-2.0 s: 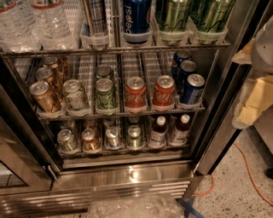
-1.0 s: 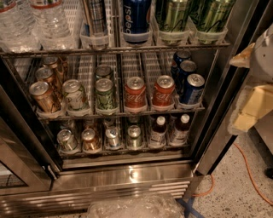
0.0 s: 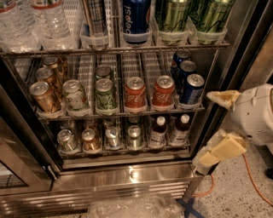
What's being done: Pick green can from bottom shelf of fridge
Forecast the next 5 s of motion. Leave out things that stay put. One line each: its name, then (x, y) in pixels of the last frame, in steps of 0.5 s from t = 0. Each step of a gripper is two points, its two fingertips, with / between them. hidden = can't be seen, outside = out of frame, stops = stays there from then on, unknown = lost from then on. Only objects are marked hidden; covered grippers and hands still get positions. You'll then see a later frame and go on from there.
robot gripper: (208, 95)/(195, 164) (205, 93)/(189, 161) (202, 99)/(183, 165) (195, 112)/(172, 173) (183, 133)/(156, 187) (177, 132)/(149, 187) (176, 138)/(147, 188) (172, 146)/(142, 192) (172, 152)/(140, 196) (171, 153)/(139, 197) (168, 154)/(137, 196)

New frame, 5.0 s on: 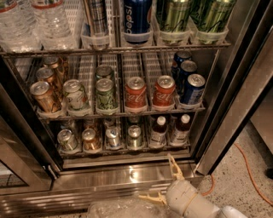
robot gripper: (168, 154)/(137, 196) (166, 148)/(131, 188) (158, 145)/(119, 181) (151, 153)/(112, 182) (147, 156)/(108, 183) (147, 156)/(108, 180) (152, 153)/(113, 172) (153, 150)/(114, 169) (153, 147)/(115, 166) (153, 146)/(116, 165) (149, 145)/(119, 159)

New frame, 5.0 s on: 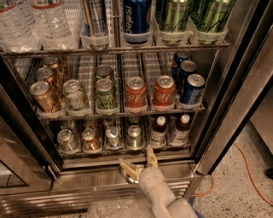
robot gripper: (149, 145)/(119, 159) (145, 146)/(122, 157) (147, 145)/(120, 158) (144, 145)/(123, 155) (147, 142)/(121, 154) (145, 139)/(123, 150) (145, 136)/(124, 147) (145, 132)/(123, 141) (144, 127)/(122, 136) (143, 126)/(122, 135) (143, 126)/(125, 133)

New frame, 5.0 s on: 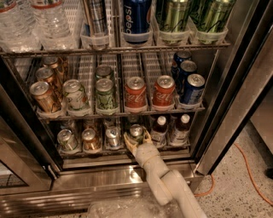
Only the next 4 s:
green can: (136, 135) (136, 134) (135, 133) (135, 133) (134, 134) (136, 136) (137, 140) (138, 141) (140, 140)
robot gripper: (143, 126)/(125, 133) (143, 126)/(125, 133) (144, 126)/(124, 133) (143, 126)/(124, 134) (142, 126)/(124, 137) (143, 130)/(125, 144) (143, 132)/(126, 149) (143, 131)/(127, 151) (144, 129)/(128, 150)

